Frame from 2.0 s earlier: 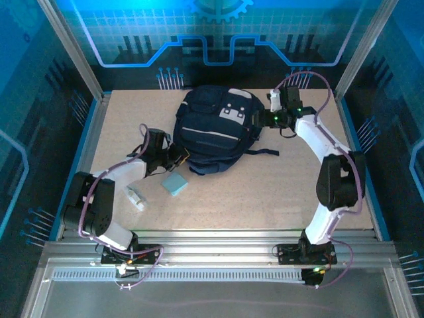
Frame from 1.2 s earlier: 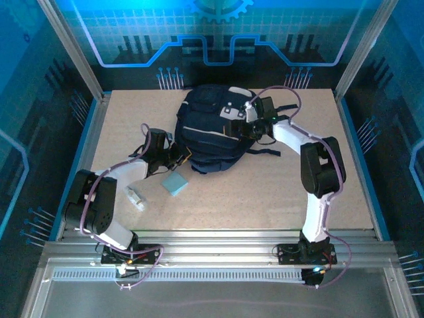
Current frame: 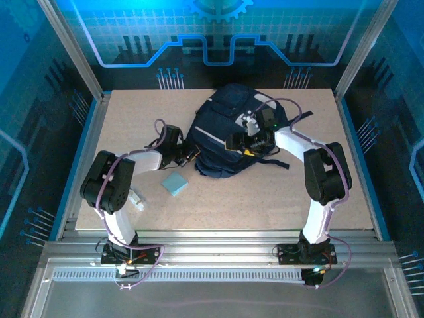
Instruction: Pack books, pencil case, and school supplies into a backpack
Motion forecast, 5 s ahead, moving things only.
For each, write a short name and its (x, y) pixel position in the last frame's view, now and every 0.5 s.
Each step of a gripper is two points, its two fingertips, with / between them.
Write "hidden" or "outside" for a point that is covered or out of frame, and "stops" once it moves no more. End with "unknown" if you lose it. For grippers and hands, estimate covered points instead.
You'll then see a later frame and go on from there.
navy blue backpack: (237, 130) (245, 132) (252, 132) (256, 131) (256, 131) (255, 130) (254, 130) (254, 130) (251, 130) (244, 131) (233, 138)
left gripper: (199, 150)/(196, 155) (204, 146)/(200, 150) (209, 140)/(206, 145) (221, 141)/(219, 147) (239, 152)/(239, 160) (251, 154)/(251, 162) (254, 157)/(253, 162) (251, 159)/(250, 162) (239, 155)/(238, 158) (232, 155)/(231, 157) (246, 157)/(244, 160)
right gripper: (225, 145)/(243, 154) (221, 147)/(237, 161) (230, 144)/(245, 159) (245, 143)/(259, 154) (257, 146)/(265, 154) (258, 144)/(265, 151) (257, 143)/(263, 149) (256, 143)/(261, 149) (253, 143)/(257, 148) (251, 142)/(255, 147) (259, 137)/(261, 142)

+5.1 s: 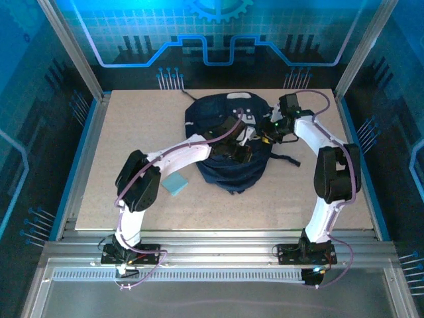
navy blue backpack: (230, 139) (233, 144) (234, 144) (234, 144) (234, 143) (234, 142) (235, 142) (235, 142) (241, 133) stops
left gripper: (249, 158)/(248, 160) (254, 163)/(252, 166) (247, 163)/(246, 165) (240, 162)/(239, 165) (244, 163)/(243, 165) (248, 163)/(246, 165) (247, 164)/(246, 167) (219, 162)/(218, 164) (215, 150)/(214, 152) (213, 147)/(211, 150) (204, 142)/(202, 145)
right gripper: (260, 135)/(263, 140) (260, 141)/(264, 146) (258, 138)/(268, 145) (257, 136)/(271, 144) (259, 141)/(269, 148) (261, 147)/(268, 152) (262, 152)/(266, 156) (265, 150)/(268, 153) (263, 142)/(266, 146) (263, 139)/(267, 142) (265, 136)/(268, 140)

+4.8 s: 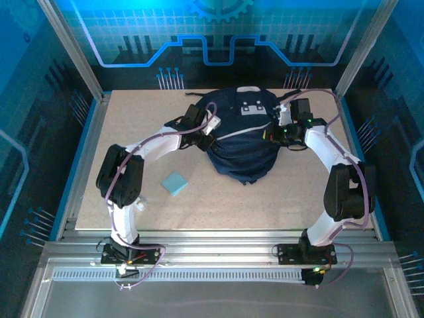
light blue notepad: (174, 184) (174, 184) (174, 184) (174, 184) (176, 182) (178, 181) (185, 173) (196, 162) (202, 156) (215, 156) (284, 140)
left gripper: (211, 146)/(209, 148) (193, 137)/(192, 141) (185, 160)/(185, 168) (184, 176)/(162, 193) (185, 176)/(166, 190) (186, 176)/(170, 187) (192, 168)/(178, 180) (201, 156)/(189, 169) (206, 150)/(194, 164) (217, 139)/(197, 159) (252, 138)/(249, 146)
right gripper: (264, 136)/(267, 140) (266, 135)/(269, 139) (240, 140)/(242, 145) (219, 155)/(222, 161) (219, 156)/(222, 162) (219, 156)/(221, 162) (214, 156)/(221, 162) (207, 156)/(220, 161) (206, 156)/(211, 160) (219, 156)/(223, 159) (286, 142)/(289, 146)

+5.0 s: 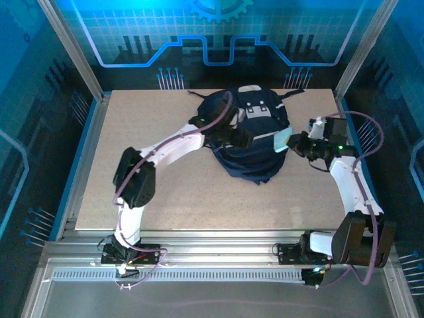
light blue notepad: (284, 140) (297, 146) (280, 148) (263, 146) (249, 135) (250, 131) (251, 132) hidden hidden hidden hidden
small clear glue bottle: hidden (134, 198) (134, 198) (134, 198) (134, 198) (134, 198) (134, 198) (134, 198) (134, 198) (135, 198) (148, 184)
left gripper: (252, 138)/(249, 146) (260, 155)/(254, 162) (254, 144)/(249, 149) (248, 134)/(246, 136) (249, 124)/(247, 127) (249, 123)/(247, 126) (246, 125)/(243, 130) (219, 138)/(217, 146) (161, 163)/(153, 175) (146, 183)/(127, 199) (154, 176)/(144, 186)
right gripper: (286, 142)/(289, 146) (298, 148)/(301, 152) (283, 150)/(286, 153) (267, 148)/(270, 152) (252, 136)/(255, 140) (254, 132)/(259, 139) (264, 127)/(278, 143) (264, 130)/(281, 144) (253, 140)/(271, 153) (248, 151)/(267, 163) (244, 151)/(263, 162)

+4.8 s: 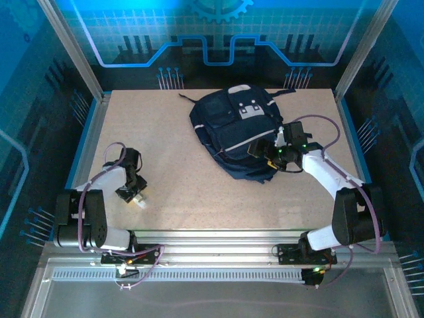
small clear glue bottle: (136, 197) (167, 165) (211, 147) (228, 150) (231, 152) (277, 139) (300, 150) (295, 150) (276, 143) (256, 136) (249, 137)
left gripper: (142, 189)/(132, 198) (170, 157)/(162, 167) (213, 139)/(205, 149) (231, 141)/(222, 151) (239, 135)/(221, 158) (254, 124)/(254, 134) (264, 158)/(256, 165) (255, 153)/(252, 156) (253, 142)/(251, 145) (251, 130)/(249, 133) (251, 123)/(249, 126)
right gripper: (248, 151)/(268, 164) (238, 152)/(255, 160) (227, 152)/(244, 158) (228, 152)/(240, 158) (231, 153)/(236, 160) (273, 144)/(276, 152) (295, 154)/(298, 163) (291, 156)/(294, 164) (271, 147)/(275, 155) (251, 138)/(255, 146) (247, 136)/(252, 146)

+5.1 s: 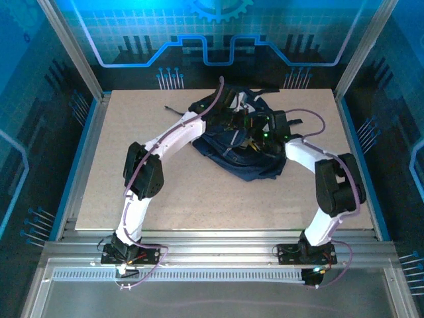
left gripper: (250, 121)/(249, 125) (256, 117)/(255, 123) (231, 116)/(215, 132) (222, 128)/(207, 142) (219, 132)/(205, 145) (220, 131)/(207, 143) (222, 134)/(209, 147) (224, 138)/(212, 151) (232, 142)/(219, 154) (233, 140)/(222, 152) (232, 139)/(224, 147)
right gripper: (246, 136)/(252, 146) (254, 139)/(264, 147) (242, 168)/(247, 173) (228, 164)/(234, 171) (223, 164)/(229, 170) (225, 166)/(229, 170) (229, 166)/(233, 169) (234, 166)/(237, 169) (236, 170)/(239, 172) (239, 169)/(242, 171) (245, 168)/(248, 170)

